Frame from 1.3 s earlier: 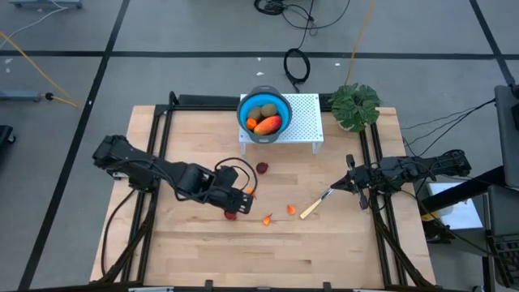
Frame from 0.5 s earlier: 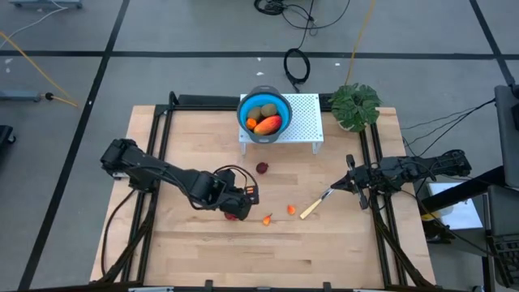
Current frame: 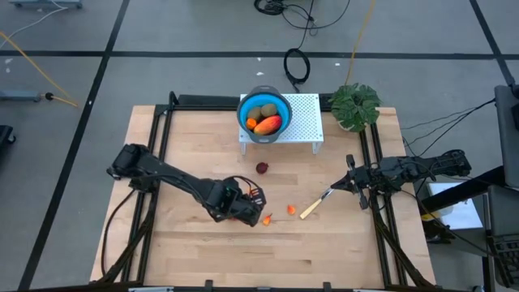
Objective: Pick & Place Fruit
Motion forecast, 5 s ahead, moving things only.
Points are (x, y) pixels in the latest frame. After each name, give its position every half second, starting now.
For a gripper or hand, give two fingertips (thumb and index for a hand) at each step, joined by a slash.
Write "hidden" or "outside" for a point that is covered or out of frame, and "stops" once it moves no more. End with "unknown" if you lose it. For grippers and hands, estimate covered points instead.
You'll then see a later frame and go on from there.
robot's left gripper: (248, 205)/(249, 205) (251, 207)/(251, 207) (252, 208)/(255, 206) (249, 209)/(260, 205) (258, 207)/(271, 202) (252, 208)/(264, 204) (239, 211)/(251, 207) (231, 215)/(243, 211) (227, 219)/(239, 214) (220, 215)/(232, 210) (221, 215)/(233, 211)

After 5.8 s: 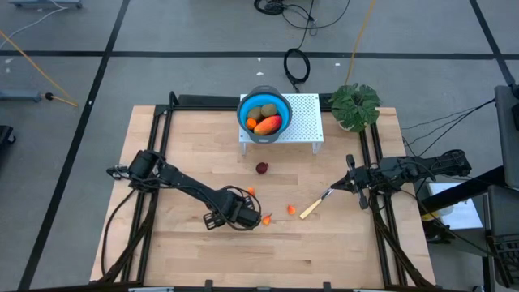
robot's left gripper: (223, 217)/(235, 212) (223, 216)/(235, 211) (225, 216)/(234, 212) (225, 215)/(234, 212) (227, 216)/(235, 212) (231, 215)/(239, 211) (237, 213)/(245, 209) (245, 208)/(254, 205) (257, 200)/(266, 197) (264, 195)/(274, 194) (274, 187)/(282, 193)

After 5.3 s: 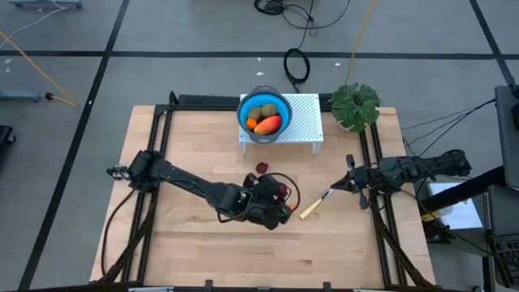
dark red pomegranate: (281, 191) (282, 181) (281, 166) (279, 146) (273, 122) hidden hidden hidden hidden hidden hidden
robot's left gripper: (280, 185)/(287, 193) (286, 183)/(294, 190) (284, 168)/(292, 177) (280, 139)/(287, 148) (269, 115)/(277, 121) (253, 109)/(261, 111) (253, 108)/(261, 111) (252, 107)/(261, 109) (256, 112)/(265, 114) stops

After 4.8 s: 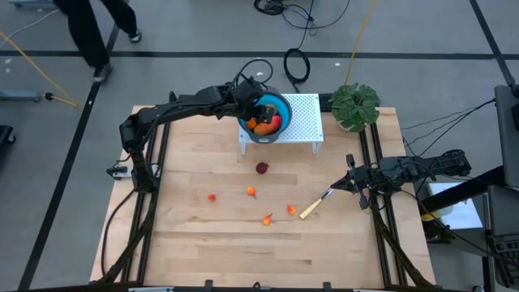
human hand: outside outside (100, 105)/(106, 107) (73, 160)/(81, 161) (48, 251)/(57, 248) outside outside outside outside outside outside
robot's left gripper: (255, 111)/(265, 114) (254, 104)/(266, 107) (252, 111)/(260, 114) (257, 134)/(260, 137) (254, 159)/(254, 159) (252, 183)/(253, 183) (249, 186)/(252, 189) (251, 176)/(258, 184) (251, 182)/(263, 191) (257, 175)/(275, 180) (260, 171)/(277, 175)

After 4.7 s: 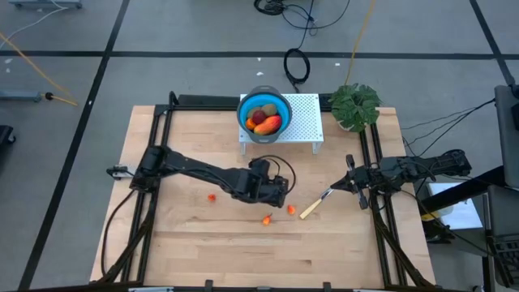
robot's left gripper: (262, 172)/(278, 177) (259, 171)/(276, 175) (256, 170)/(271, 176) (258, 174)/(271, 185) (260, 172)/(271, 185) (266, 166)/(275, 179) (266, 165)/(275, 179) (264, 162)/(273, 176) (263, 160)/(273, 174) (258, 164)/(267, 177) (265, 166)/(273, 178)

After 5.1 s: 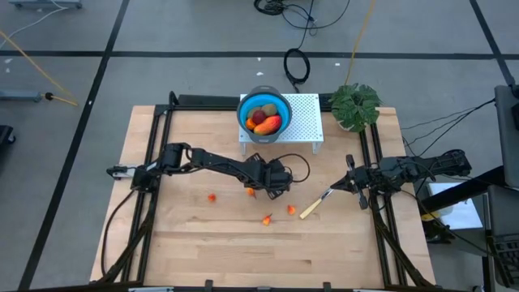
dark red pomegranate: hidden hidden hidden hidden (299, 200) (314, 208) (317, 205) (314, 183) (283, 152) (263, 114) (254, 100)
robot's left gripper: (266, 167)/(272, 178) (267, 171)/(271, 179) (269, 175)/(274, 183) (274, 180)/(280, 189) (304, 194)/(307, 205) (320, 208)/(316, 221) (322, 195)/(321, 206) (321, 187)/(322, 195) (281, 144)/(288, 151) (262, 108)/(270, 115) (251, 93)/(258, 100)

